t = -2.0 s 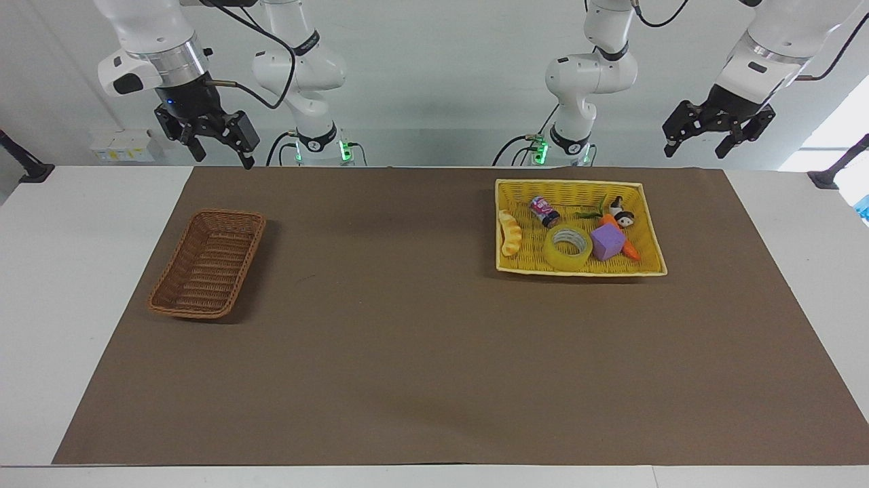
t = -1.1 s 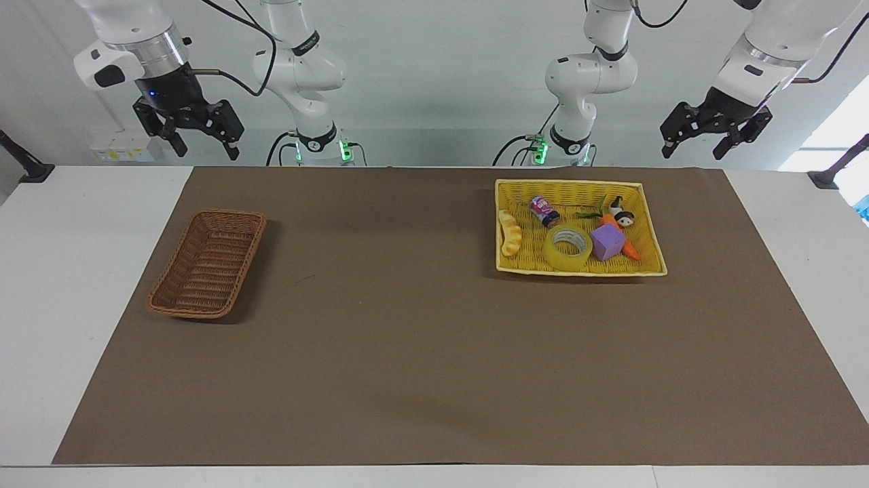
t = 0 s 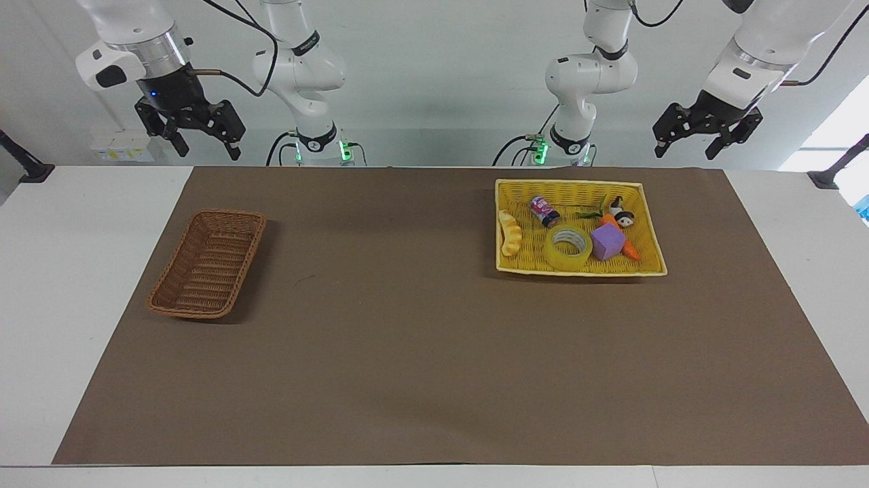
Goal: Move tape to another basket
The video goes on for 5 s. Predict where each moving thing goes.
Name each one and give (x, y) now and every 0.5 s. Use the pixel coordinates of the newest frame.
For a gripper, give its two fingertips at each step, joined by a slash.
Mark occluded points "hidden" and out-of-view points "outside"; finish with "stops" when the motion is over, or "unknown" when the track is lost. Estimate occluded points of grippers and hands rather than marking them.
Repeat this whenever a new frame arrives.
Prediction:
robot's left gripper: (662, 153)/(710, 154) (626, 157)/(674, 159) (615, 179)/(660, 179) (598, 208)/(640, 210) (587, 227)/(626, 230) (569, 249)/(602, 254) (571, 251)/(595, 256) (569, 250)/(593, 256) (573, 252)/(592, 257) (584, 253)/(592, 255) (599, 240)/(608, 241)

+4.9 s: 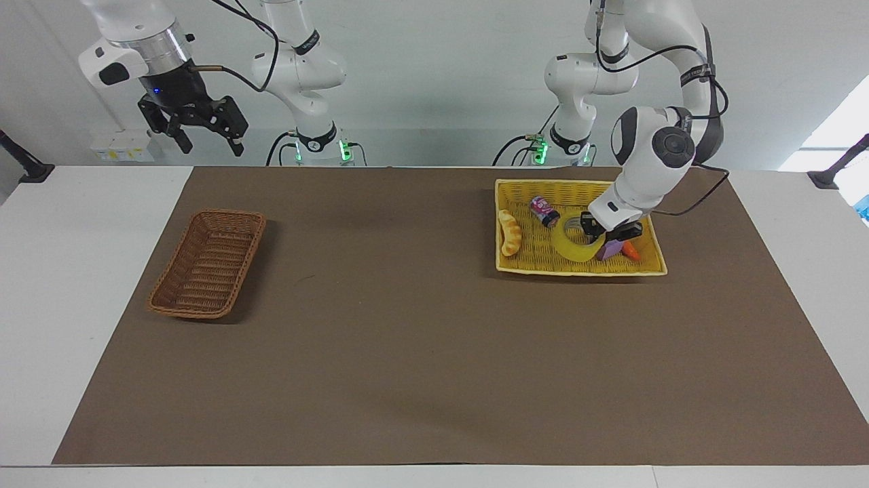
yellow tape roll: (577, 237) (586, 231) (520, 213) (472, 201) (449, 197) (439, 197) (426, 199) (402, 214) (319, 240) (258, 246) (230, 252)
robot's left gripper: (594, 243)/(603, 245) (603, 232)/(611, 232) (535, 218)/(543, 217) (483, 203)/(491, 203) (463, 199)/(472, 200) (451, 198)/(459, 198) (441, 193)/(468, 194) (468, 191)/(497, 191) (521, 202)/(552, 203) (597, 216)/(640, 220) (630, 184)/(678, 186)
robot's right gripper: (190, 149)/(239, 152) (263, 187)/(310, 182) (361, 210)/(402, 201) (417, 212)/(450, 201) (420, 205)/(448, 187) (423, 205)/(441, 193) (425, 206)/(425, 206) (398, 222)/(398, 222) (312, 249)/(312, 249) (255, 251)/(255, 251) (223, 263)/(223, 263)

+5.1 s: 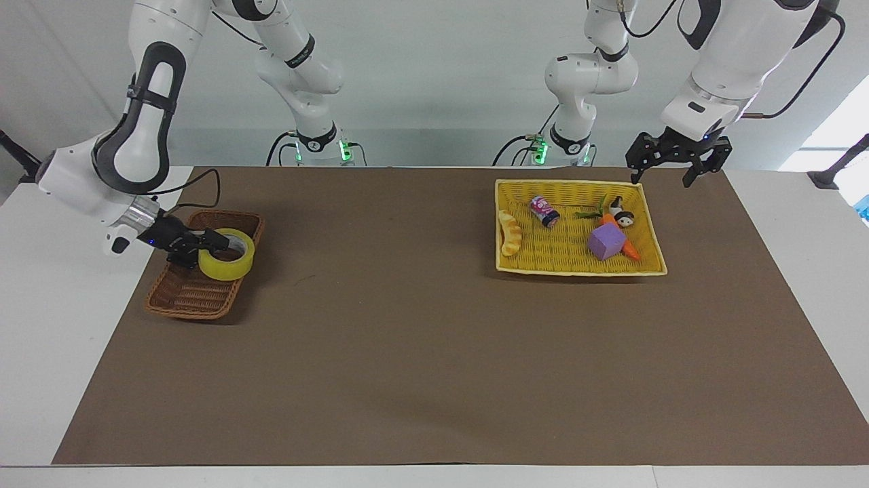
yellow tape roll: (225, 253) (213, 252) (207, 255) (197, 273) (187, 282) stops
robot's left gripper: (637, 180)/(686, 183) (655, 179)/(702, 181) (656, 179)/(704, 180) (665, 165)/(713, 166) stops
robot's right gripper: (222, 264)/(222, 264) (209, 261)/(209, 261) (205, 264)/(205, 264) (185, 284)/(199, 278) (154, 279)/(196, 265) (177, 234)/(226, 225) (211, 194)/(261, 193) (182, 166)/(230, 171) (166, 163)/(214, 169) (177, 159)/(226, 163) (181, 149)/(231, 151)

